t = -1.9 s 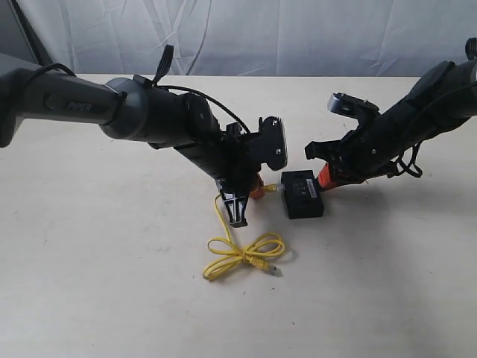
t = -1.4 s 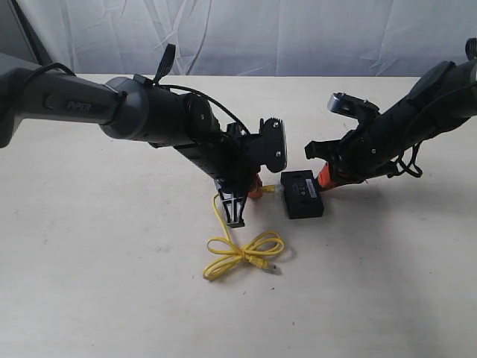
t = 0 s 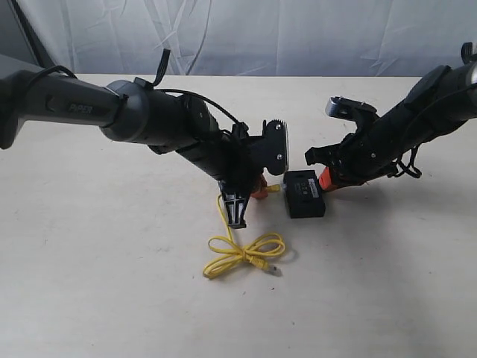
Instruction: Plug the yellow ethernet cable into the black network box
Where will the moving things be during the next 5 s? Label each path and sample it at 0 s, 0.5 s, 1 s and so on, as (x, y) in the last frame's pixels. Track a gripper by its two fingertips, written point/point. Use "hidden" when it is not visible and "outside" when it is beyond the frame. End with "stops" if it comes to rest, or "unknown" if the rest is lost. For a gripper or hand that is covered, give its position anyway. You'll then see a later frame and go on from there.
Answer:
yellow ethernet cable: (244, 238) (244, 237) (245, 235) (245, 230) (246, 220) (247, 215) (245, 219) (240, 226) stops
black network box: (304, 194) (305, 193) (306, 191) (304, 188) (303, 178) (301, 173) (298, 175) (294, 182) (294, 186) stops
robot's left gripper: (265, 189)/(265, 195) (269, 190)/(268, 196) (274, 189)/(274, 195) (270, 180)/(271, 186) (272, 164)/(273, 170) (269, 165)/(270, 171) (269, 156)/(274, 182) (270, 154)/(275, 180) (266, 152)/(273, 177) (237, 171)/(237, 172) (181, 149)/(181, 149)
robot's right gripper: (315, 190)/(315, 190) (315, 187)/(315, 187) (311, 184)/(311, 184) (309, 181)/(309, 181) (310, 174)/(310, 174) (309, 174)/(309, 174) (302, 177)/(302, 177) (314, 168)/(314, 168) (317, 170)/(317, 170) (317, 170)/(317, 170) (319, 157)/(319, 157)

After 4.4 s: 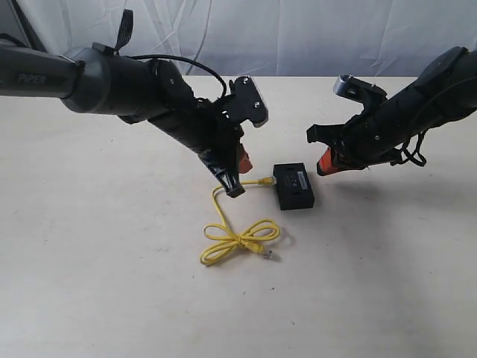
robot's left gripper: (245, 162)/(248, 169) (196, 161)/(196, 161) (117, 122)/(117, 122) (51, 92)/(51, 92) outside (5, 66)/(6, 66) (28, 115)/(28, 115) (0, 134)/(1, 135) outside stops
robot's right gripper: (317, 170)/(317, 170) (319, 163)/(319, 163) (327, 154)/(327, 154) (322, 168)/(322, 168) (345, 163)/(345, 163) (377, 153)/(377, 153) (461, 155)/(461, 155) outside outside outside outside

